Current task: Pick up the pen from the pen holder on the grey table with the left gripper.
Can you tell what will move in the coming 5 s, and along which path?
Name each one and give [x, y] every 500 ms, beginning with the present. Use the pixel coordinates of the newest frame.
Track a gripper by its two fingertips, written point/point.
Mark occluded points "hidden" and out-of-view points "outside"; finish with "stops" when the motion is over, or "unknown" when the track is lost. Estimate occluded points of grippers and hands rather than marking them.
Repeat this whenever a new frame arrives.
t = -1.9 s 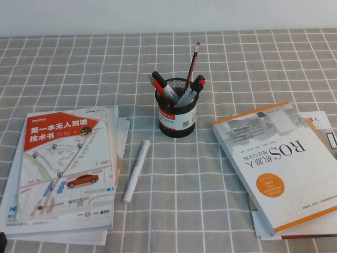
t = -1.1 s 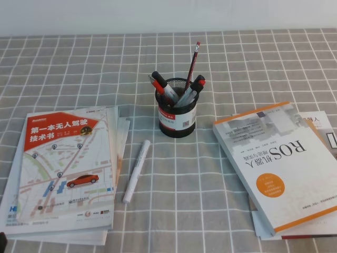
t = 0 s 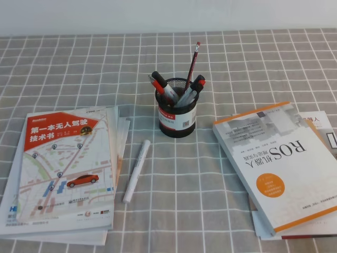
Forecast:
red pen: [165, 95] [165, 95] [165, 95] [165, 95] [165, 95] [167, 81] [162, 53] [132, 86] [125, 140] [144, 177] [140, 172]
black gripper: outside outside [102, 96]/[105, 121] [130, 88]/[135, 106] [156, 79]/[160, 92] [157, 63]/[160, 75] [150, 30]/[149, 41] [126, 50]/[123, 62] [131, 101]/[125, 111] [158, 142]/[152, 148] [154, 141]/[147, 146]

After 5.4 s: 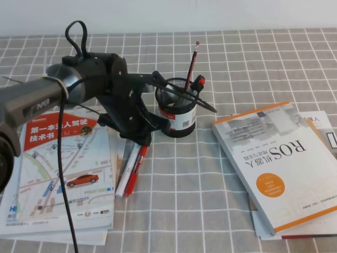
black gripper: [150, 140]/[144, 145] [151, 115]/[145, 124] [152, 89]/[147, 103] [89, 49]/[92, 69] [35, 137]/[37, 150] [25, 200]/[26, 211] outside outside outside outside outside

